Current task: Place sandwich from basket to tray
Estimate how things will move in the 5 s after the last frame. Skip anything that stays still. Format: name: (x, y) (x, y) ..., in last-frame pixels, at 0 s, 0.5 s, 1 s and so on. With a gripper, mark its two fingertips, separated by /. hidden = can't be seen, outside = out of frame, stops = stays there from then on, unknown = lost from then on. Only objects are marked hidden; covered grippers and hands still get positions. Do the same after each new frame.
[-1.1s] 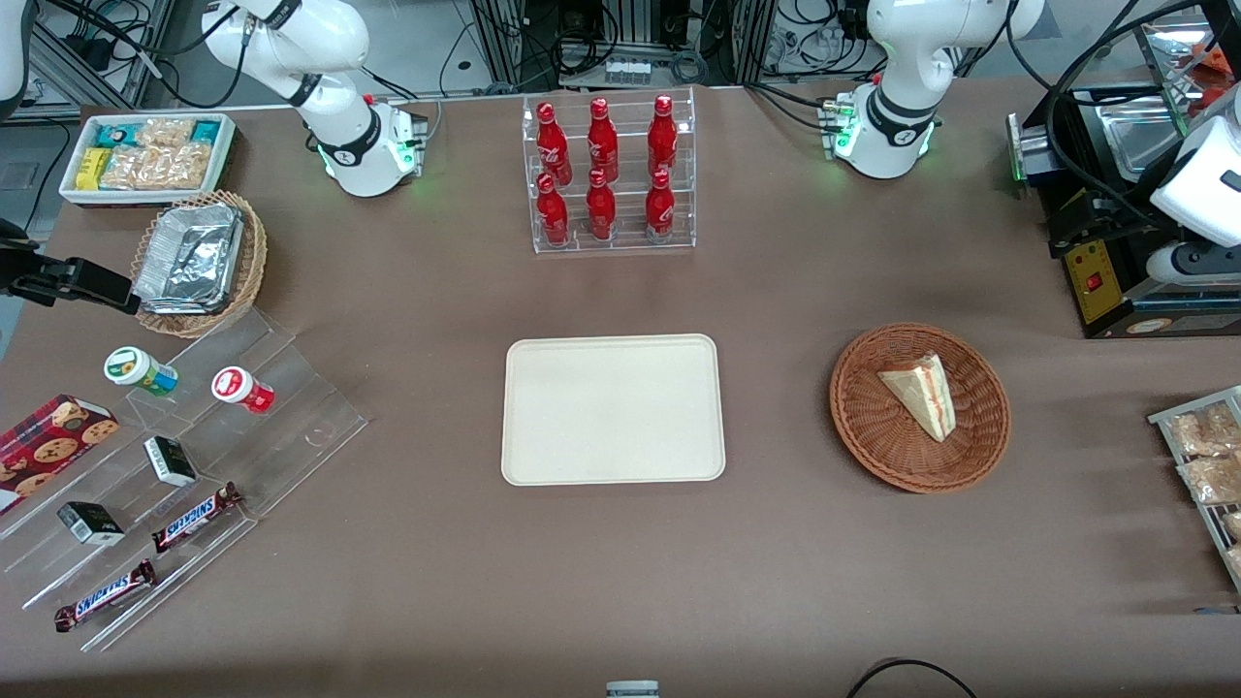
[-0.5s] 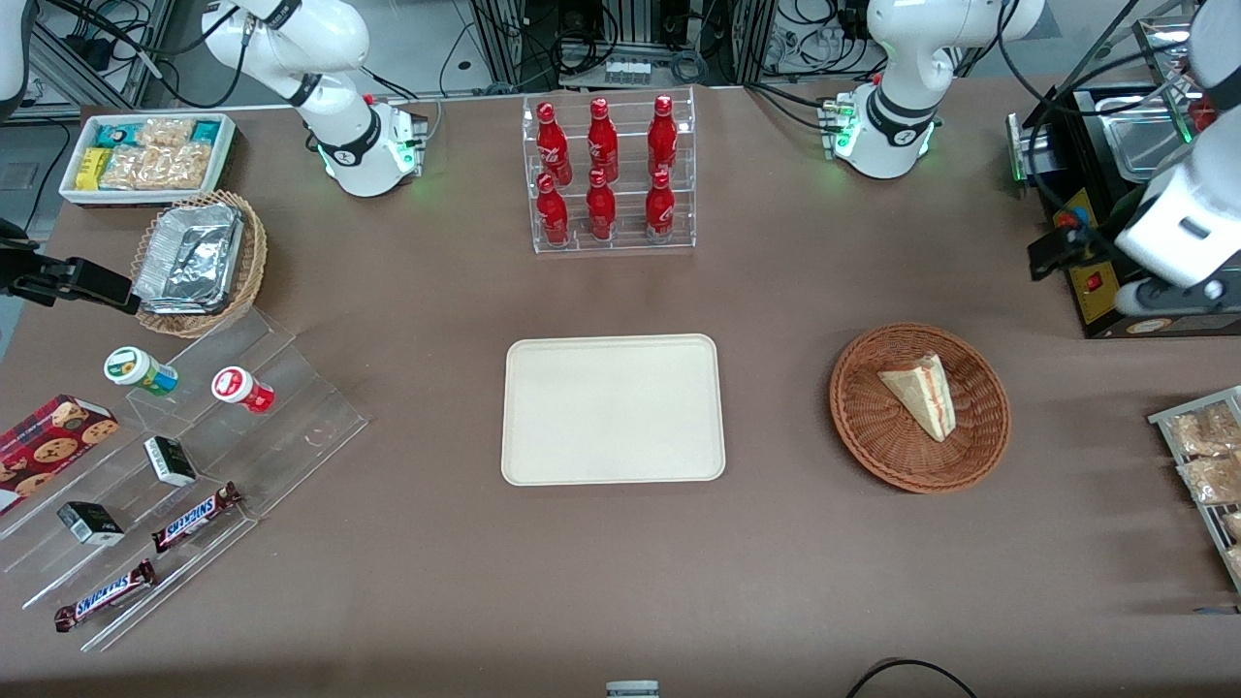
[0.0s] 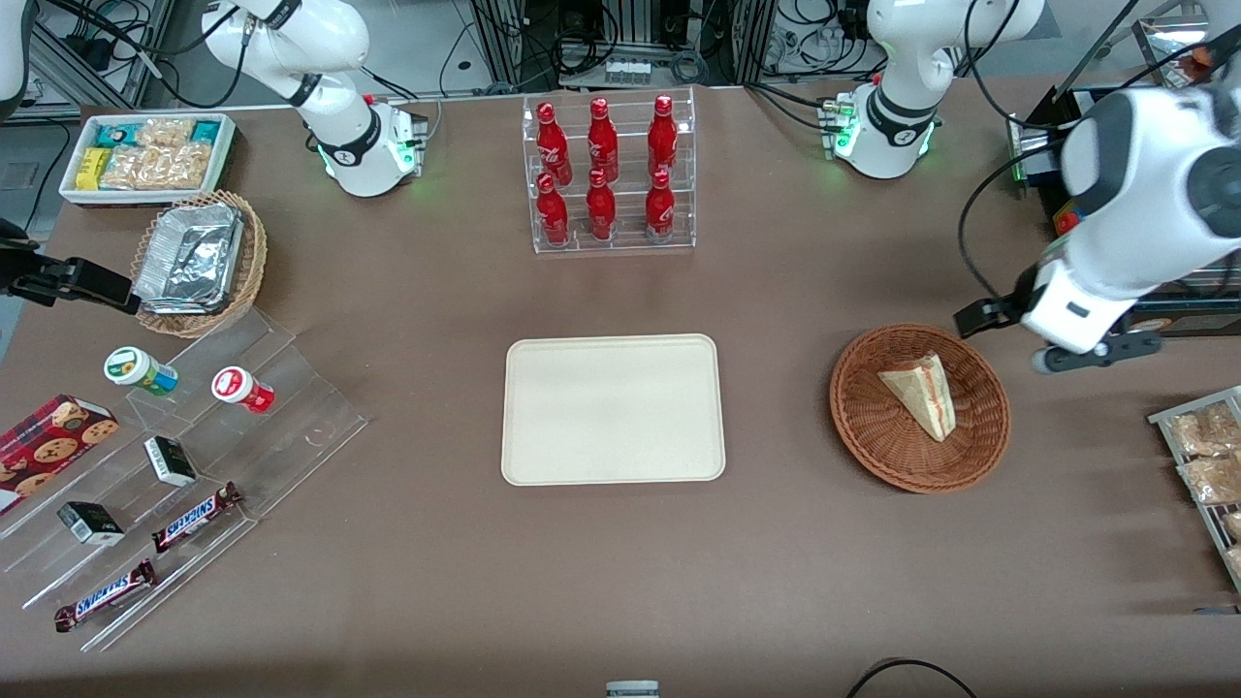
triangular sandwich: (923, 394) (923, 394) (923, 394) (923, 396) (901, 395) (865, 391) (788, 385) (697, 390) (657, 406) stops
gripper: (963, 332)/(1026, 320) (925, 362)/(976, 342) (910, 392)/(953, 365) (904, 393)/(930, 375) (910, 380)/(923, 373) (880, 359)/(889, 356) (777, 344)/(788, 343) (688, 359)/(698, 359) (654, 383)/(663, 384) (649, 390)/(659, 391) (631, 390)/(675, 393)

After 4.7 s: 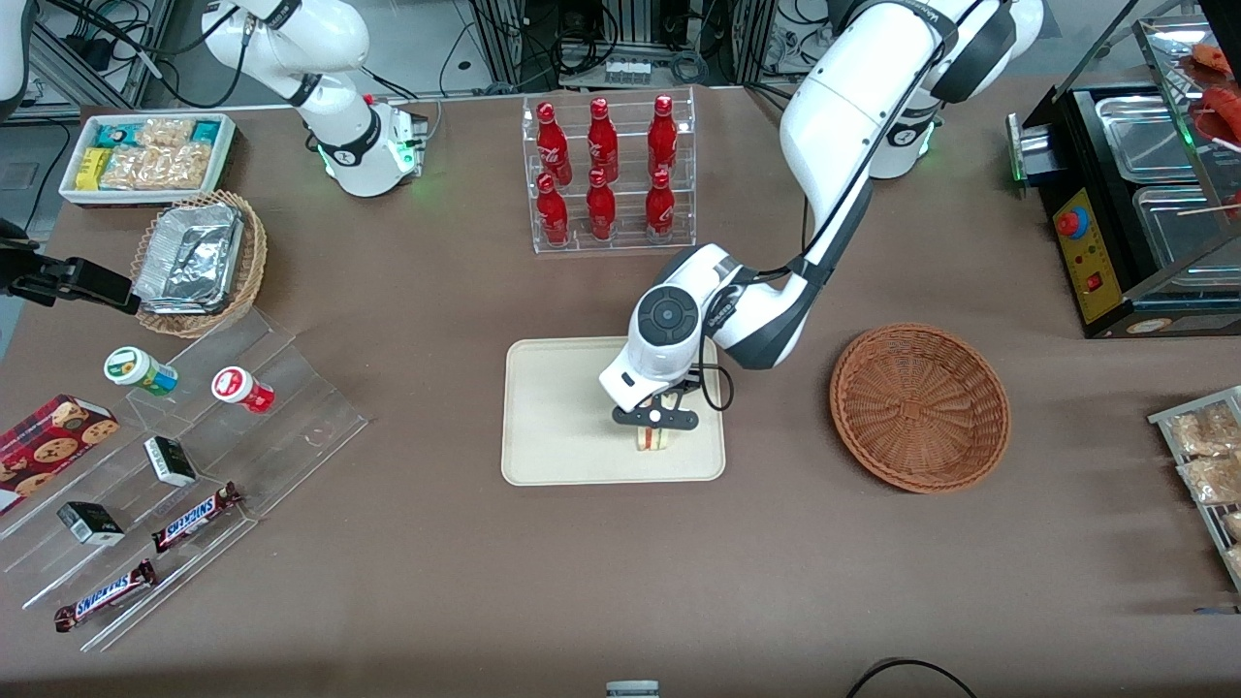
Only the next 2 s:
gripper: (644, 390)/(664, 392) (625, 390)/(677, 393) (643, 374)/(701, 377) (743, 404)/(805, 399) (870, 396)/(937, 394)

